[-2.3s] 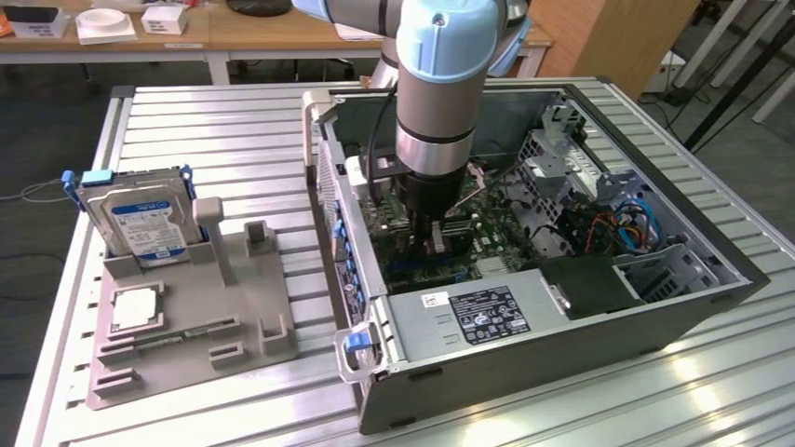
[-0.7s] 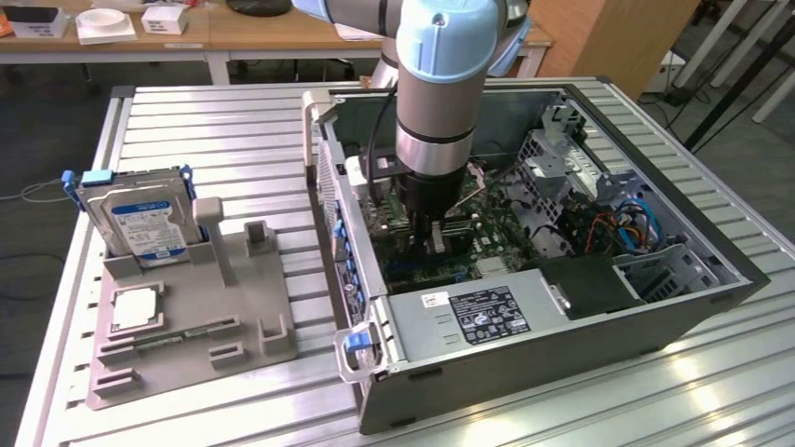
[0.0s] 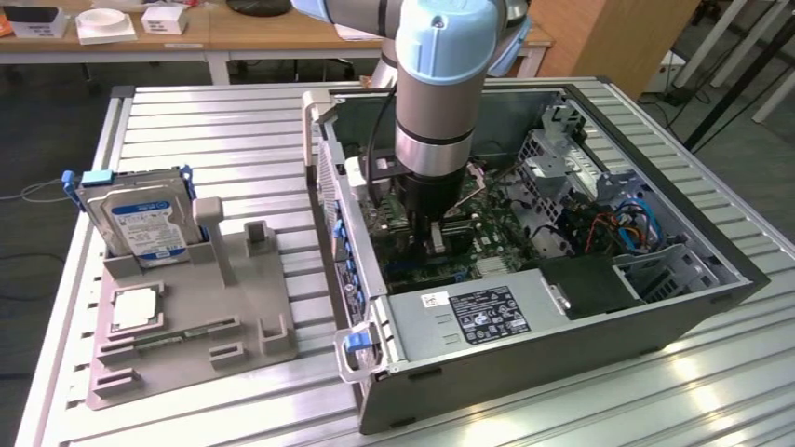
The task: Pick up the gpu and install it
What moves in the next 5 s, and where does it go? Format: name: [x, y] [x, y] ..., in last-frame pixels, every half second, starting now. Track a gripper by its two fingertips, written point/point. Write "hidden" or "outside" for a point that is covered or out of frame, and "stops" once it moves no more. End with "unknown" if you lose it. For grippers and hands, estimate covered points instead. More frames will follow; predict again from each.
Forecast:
gripper: [416, 249]/[421, 265] [416, 247]/[421, 267] [415, 243]/[422, 270] [414, 240]/[423, 271] [414, 239]/[423, 270] [414, 236]/[423, 267] [416, 234]/[424, 265] [417, 232]/[426, 263] [418, 227]/[426, 258] stops

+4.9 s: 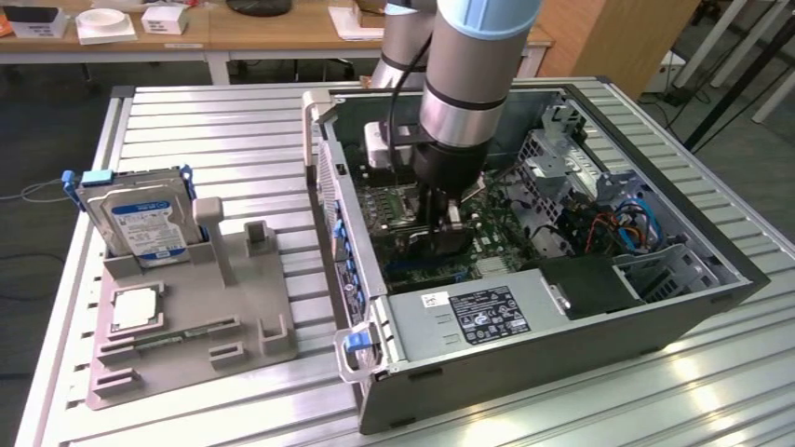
gripper: [423, 225]/[431, 257] [423, 223]/[430, 255] [419, 224]/[426, 255] [419, 224]/[426, 256] [419, 224]/[426, 256] [420, 219]/[427, 251] [421, 215]/[428, 247] [421, 215]/[428, 247] [421, 218]/[428, 245] [422, 225]/[426, 240] [423, 230]/[424, 235]

